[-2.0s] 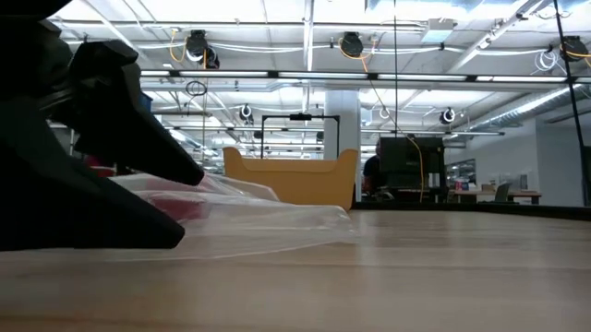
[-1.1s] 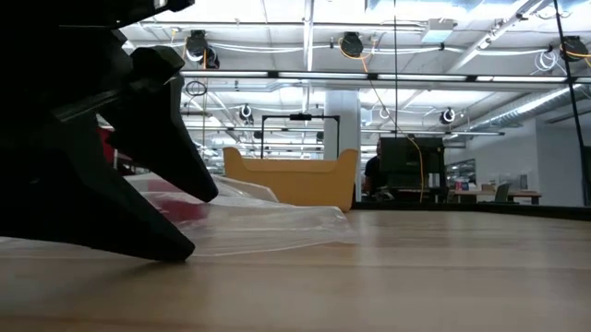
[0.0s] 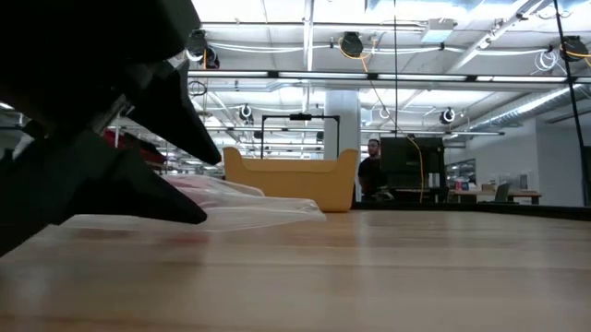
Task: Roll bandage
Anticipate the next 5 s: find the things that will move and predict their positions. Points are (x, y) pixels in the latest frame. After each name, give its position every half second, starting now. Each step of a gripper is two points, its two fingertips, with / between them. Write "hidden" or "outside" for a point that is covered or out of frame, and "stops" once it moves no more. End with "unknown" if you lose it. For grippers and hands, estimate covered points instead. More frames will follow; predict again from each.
clear plastic zipper bag: (185, 204) (188, 199) (188, 195) (186, 195) (188, 192) (189, 184) (185, 146) (203, 90) (236, 62) (249, 47) (259, 36)
red bandage roll: (181, 196) (185, 197) (188, 197) (191, 197) (196, 196) (199, 196) (206, 185) (245, 156) (287, 118) (302, 90) (310, 75)
robot's left gripper: (224, 156)/(208, 212) (216, 161)/(203, 209) (209, 155)/(200, 198) (208, 159)/(199, 198) (211, 163)/(206, 189) (205, 170)/(204, 175) (195, 125)/(194, 125) (202, 6)/(202, 6) outside outside outside

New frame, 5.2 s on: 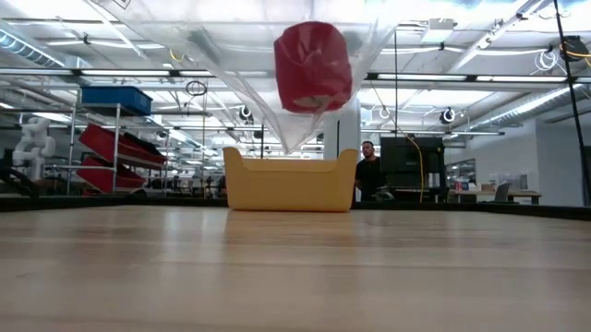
clear plastic zipper bag: (263, 32) (263, 32) (263, 32) (250, 37) (236, 51) (222, 89) (224, 93) (238, 97) (252, 100) (263, 103) (260, 100)
red bandage roll: (313, 68) (310, 72) (307, 76) (277, 87) (248, 109) (226, 160) (238, 171) (240, 176) (243, 181) stops
robot's left gripper: outside outside outside outside outside outside (203, 17)/(193, 4) (179, 29)/(149, 10) (176, 1)/outside (170, 9)/outside (150, 19)/(134, 15)

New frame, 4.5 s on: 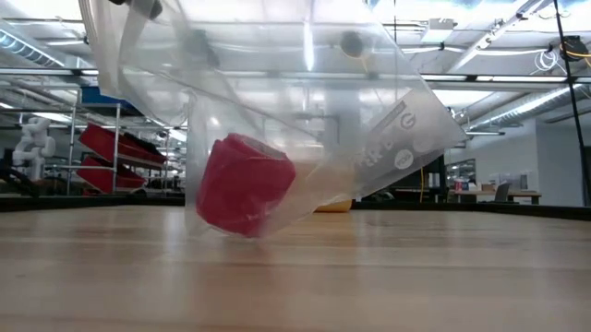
clear plastic zipper bag: (263, 103) (260, 101) (324, 82) (329, 52) (329, 76) (388, 99) (420, 99) (419, 99) (417, 104) (411, 113) (414, 127)
red bandage roll: (245, 185) (246, 184) (318, 140) (319, 101) (351, 143) (441, 182) (491, 190) (499, 190) (483, 194) (445, 197) (419, 200)
robot's left gripper: (170, 9)/outside (151, 18)/(134, 14) outside outside (235, 21)/(235, 21) (222, 81)/(217, 81) (258, 0)/outside outside (290, 48)/(290, 48) outside (300, 123)/(293, 146)

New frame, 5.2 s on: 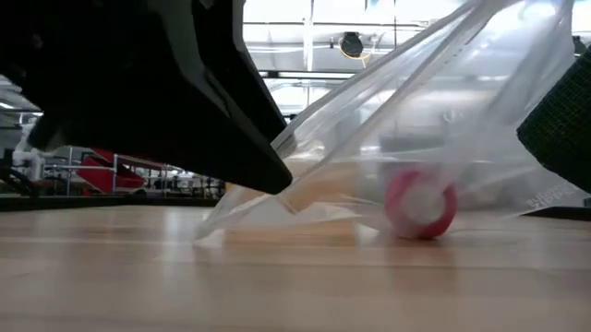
clear plastic zipper bag: (420, 134) (429, 134) (435, 142) (452, 134) (452, 128) (448, 120) (416, 125) (420, 115) (417, 112) stops
red bandage roll: (420, 202) (428, 202) (431, 202) (484, 196) (468, 197) (453, 197) (423, 196) (428, 196) (419, 195) stops
robot's left gripper: (304, 139)/(298, 170) (326, 133)/(325, 160) (338, 163)/(338, 163) (385, 78)/(385, 78) (369, 80)/(369, 80) (362, 83)/(362, 83) (339, 85)/(339, 85) (336, 73)/(336, 73) (326, 69)/(326, 69) (323, 64)/(323, 64) (323, 64)/(323, 64)

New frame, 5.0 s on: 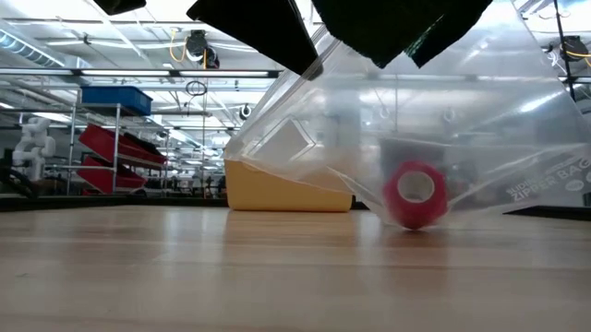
clear plastic zipper bag: (416, 111) (416, 111) (416, 111) (402, 110) (388, 105) (383, 97) (372, 97) (351, 88) (351, 65) (365, 65) (282, 78)
red bandage roll: (415, 195) (415, 195) (415, 195) (404, 195) (390, 193) (385, 187) (380, 184) (346, 183) (362, 162) (367, 156) (244, 141)
robot's left gripper: (323, 64)/(323, 64) (324, 65)/(324, 65) (325, 62)/(325, 62) (318, 65)/(318, 65) (300, 70)/(300, 70) outside (276, 2)/(276, 2) outside outside outside outside

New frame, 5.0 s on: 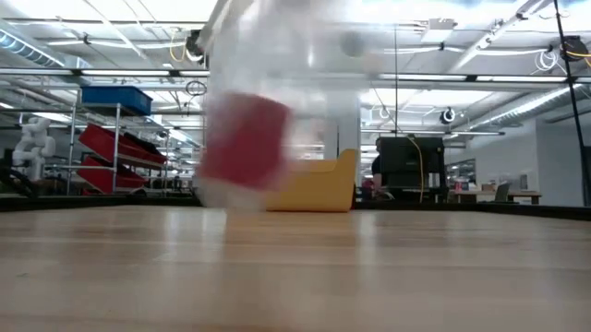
clear plastic zipper bag: (282, 78) (318, 53) (357, 102) (406, 115) (396, 89) (348, 78) (217, 88) (255, 123) (255, 117) (240, 124) (242, 119)
red bandage roll: (244, 141) (314, 128) (360, 190) (399, 193) (403, 183) (377, 172) (228, 179) (237, 189) (237, 188) (223, 191) (223, 191)
robot's left gripper: outside outside (248, 10)/(245, 3) (257, 2)/outside outside outside outside (280, 44)/(280, 44) (289, 41)/(290, 40) (280, 42)/(280, 41) (279, 12)/(280, 10)
robot's right gripper: outside outside outside outside outside outside (359, 65)/(363, 64) outside outside outside (323, 10)/(329, 11)

